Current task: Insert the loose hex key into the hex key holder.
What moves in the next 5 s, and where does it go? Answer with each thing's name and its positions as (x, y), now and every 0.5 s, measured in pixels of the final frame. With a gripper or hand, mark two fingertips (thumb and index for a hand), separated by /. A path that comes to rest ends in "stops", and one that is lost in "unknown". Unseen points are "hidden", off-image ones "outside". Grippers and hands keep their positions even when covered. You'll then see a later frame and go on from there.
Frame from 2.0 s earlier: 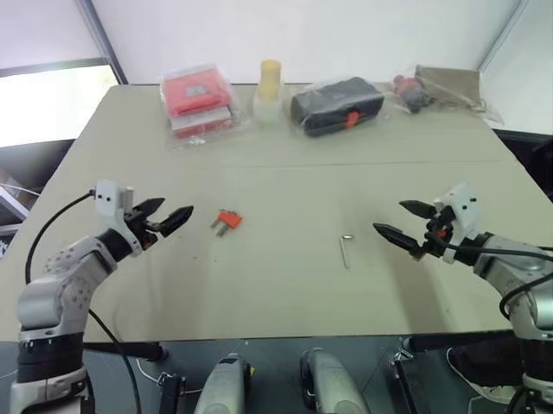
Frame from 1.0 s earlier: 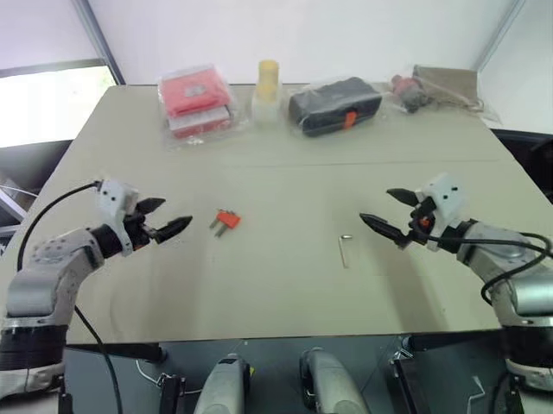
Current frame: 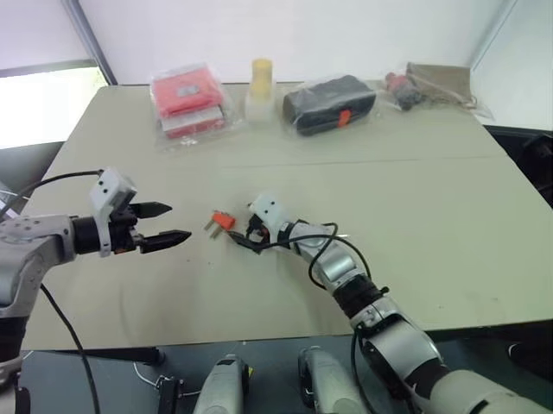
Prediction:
orange hex key holder: (221, 223) (221, 223) (219, 223) (250, 199) (269, 189) (270, 185) (269, 185) (264, 188) (260, 188) (268, 185) (269, 185)
left gripper: (172, 208)/(192, 233) (175, 209)/(194, 233) (174, 209)/(195, 232) (200, 189)/(216, 209) (249, 167)/(258, 184) (268, 168)/(277, 185) (274, 172)/(283, 183) (273, 179)/(280, 185) (270, 181)/(275, 188) (276, 178)/(283, 186) (277, 178)/(285, 186)
right gripper: (247, 207)/(226, 232) (239, 210)/(219, 235) (228, 215)/(220, 227) (258, 189)/(256, 205) (275, 178)/(278, 196) (276, 173)/(279, 192) (276, 173)/(279, 192) (299, 166)/(294, 193) (346, 182)/(326, 211) (357, 229)/(333, 239) (339, 240)/(327, 247)

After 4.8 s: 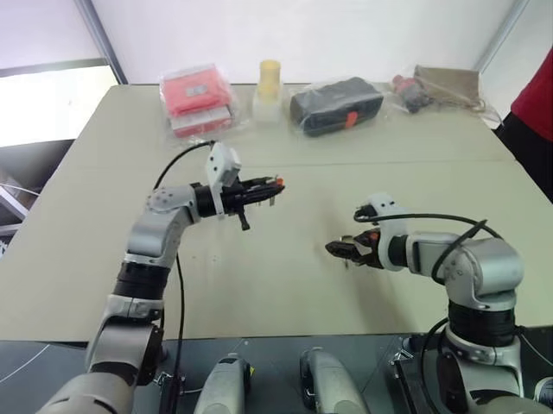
orange hex key holder: (270, 186) (268, 184) (266, 178) (269, 169) (290, 162) (298, 157) stops
silver hex key: (345, 248) (341, 246) (343, 190) (342, 117) (325, 103) (318, 111) (315, 116) (317, 117) (310, 119) (303, 120) (302, 122)
left gripper: (277, 179)/(285, 187) (276, 176)/(284, 183) (274, 169)/(281, 177) (277, 159)/(284, 166) (301, 153)/(308, 160) (308, 147)/(315, 153) stops
right gripper: (341, 240)/(325, 247) (335, 240)/(329, 247) (340, 182)/(336, 188) (343, 105)/(337, 109) (328, 88)/(322, 91) (321, 96)/(314, 99) (319, 100)/(312, 103) (321, 104)/(311, 107) (332, 106)/(306, 110) (330, 110)/(296, 117) (311, 113)/(278, 127)
human hand: outside outside outside (548, 123)/(551, 127) outside outside outside (545, 129)/(540, 136) (547, 130)/(542, 139) stops

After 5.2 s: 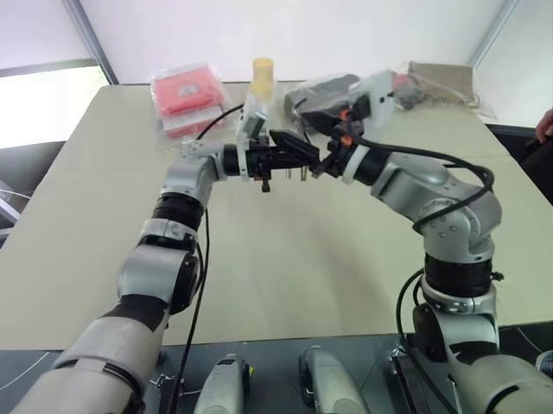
orange hex key holder: (300, 158) (297, 161) (298, 170) (299, 160) (302, 157) (304, 154) stops
silver hex key: (302, 123) (299, 128) (305, 140) (319, 120) (316, 114) (314, 116) (317, 115) (321, 112) (323, 115) (325, 115) (329, 114)
left gripper: (310, 148)/(317, 155) (308, 153)/(314, 160) (309, 162)/(315, 170) (308, 151)/(315, 158) (312, 147)/(319, 153) (314, 142)/(321, 148) stops
right gripper: (302, 114)/(269, 131) (302, 118)/(270, 133) (298, 126)/(289, 129) (314, 109)/(305, 110) (313, 99)/(303, 100) (311, 97)/(302, 97) (312, 97)/(303, 98) (316, 99)/(308, 101) (319, 103)/(310, 105) (320, 104)/(312, 107) (324, 105)/(316, 108)
human hand: (546, 133)/(542, 142) (545, 133)/(541, 142) (545, 133)/(541, 142) (546, 134)/(542, 143) (545, 135)/(541, 144) (545, 136)/(541, 145) (543, 139)/(539, 148) (533, 142)/(527, 148) (516, 128)/(509, 132) (500, 113)/(493, 113) (491, 103)/(483, 102)

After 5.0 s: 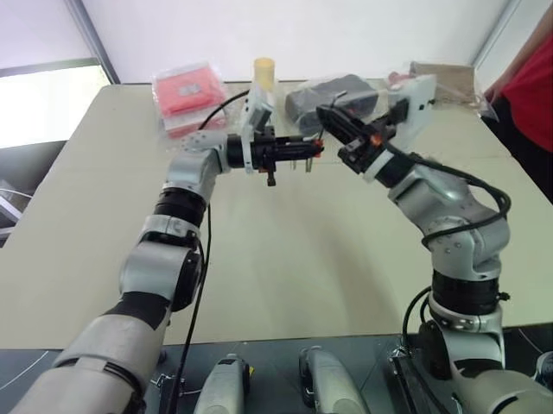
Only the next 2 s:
orange hex key holder: (307, 151) (304, 145) (297, 154) (263, 185) (228, 217)
silver hex key: (329, 114) (319, 125) (310, 136) (273, 173) (236, 211)
left gripper: (316, 141)/(324, 149) (314, 134)/(321, 141) (307, 143)/(314, 150) (273, 174)/(279, 178) (238, 204)/(244, 206)
right gripper: (324, 105)/(316, 108) (316, 115)/(305, 120) (329, 116)/(307, 128) (330, 142)/(311, 156) (332, 167)/(316, 183)
human hand: (491, 103)/(483, 102) (489, 101)/(481, 101) (491, 102)/(484, 102) (499, 109)/(490, 108) (506, 116)/(497, 114)

